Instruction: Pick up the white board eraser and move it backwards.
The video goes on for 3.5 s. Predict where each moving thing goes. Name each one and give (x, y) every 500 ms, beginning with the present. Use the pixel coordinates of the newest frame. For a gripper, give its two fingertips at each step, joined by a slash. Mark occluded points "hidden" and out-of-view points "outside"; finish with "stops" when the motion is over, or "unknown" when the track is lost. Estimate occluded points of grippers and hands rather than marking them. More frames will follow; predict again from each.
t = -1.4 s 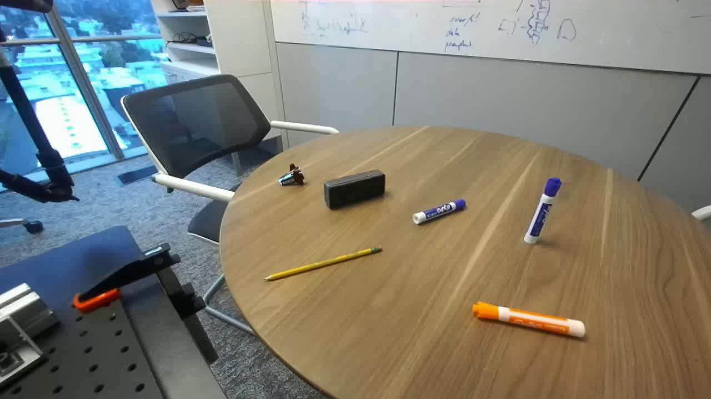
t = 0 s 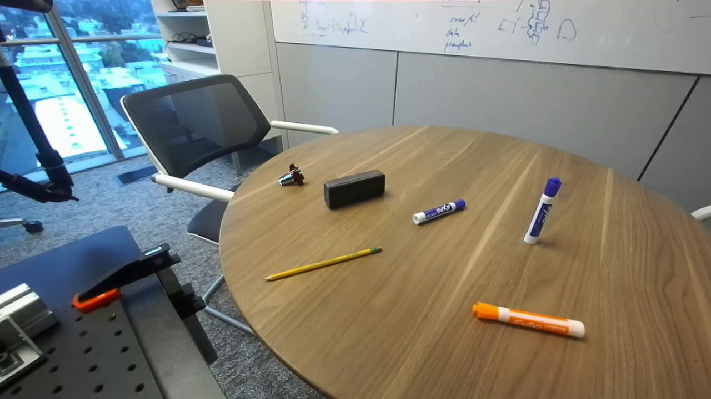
black whiteboard eraser: (354, 190) (354, 190) (354, 190) (354, 190) (354, 190) (326, 204) (297, 218) (270, 232)
gripper: outside outside (337, 112)/(316, 103) (354, 180)/(338, 168) (370, 199)/(359, 189) (352, 174)/(347, 170) (314, 195)/(308, 191) (289, 233)/(283, 224)

